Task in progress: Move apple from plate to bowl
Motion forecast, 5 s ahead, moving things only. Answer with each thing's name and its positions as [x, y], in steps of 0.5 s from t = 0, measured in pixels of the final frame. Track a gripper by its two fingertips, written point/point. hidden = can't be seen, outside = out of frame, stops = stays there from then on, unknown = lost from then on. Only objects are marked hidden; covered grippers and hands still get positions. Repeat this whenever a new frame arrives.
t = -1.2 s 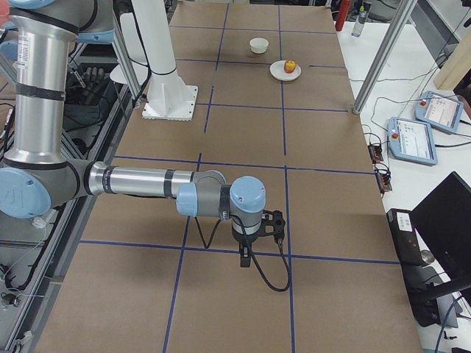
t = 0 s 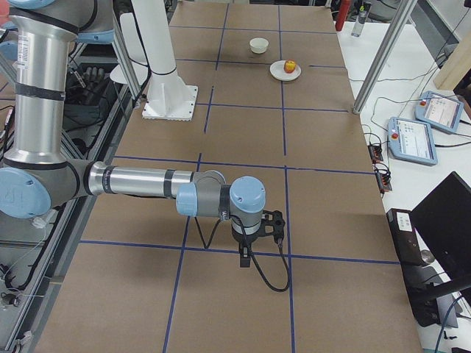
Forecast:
red and yellow apple: [290, 67] [290, 67] [290, 67] [290, 67] [290, 67] [290, 67] [289, 60] [288, 47] [282, 37] [267, 30] [262, 33]
robot's left gripper: outside/[264, 1] [283, 11]/[281, 17] [291, 38]/[290, 45] [293, 54]/[294, 62] [290, 62]/[292, 70] [288, 67]/[289, 74] [287, 68]/[289, 74] [290, 55]/[291, 60] [277, 37]/[276, 42] [262, 31]/[261, 36] [261, 36]/[260, 41]

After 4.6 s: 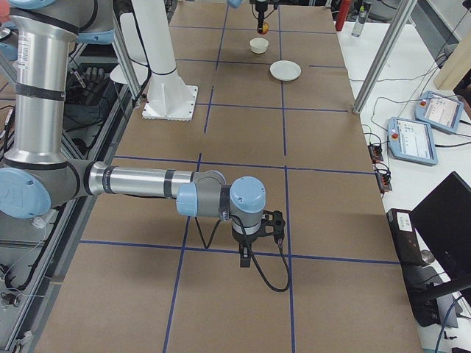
red and yellow apple: [263, 28] [261, 34] [261, 39] [261, 42] stops
robot's left gripper: [262, 32]/[261, 37] [260, 38]/[260, 43] [260, 43]/[260, 48] [260, 44]/[260, 50] [260, 43]/[260, 50] [260, 41]/[259, 48] [265, 25]/[263, 32] outside/[266, 2] outside outside outside

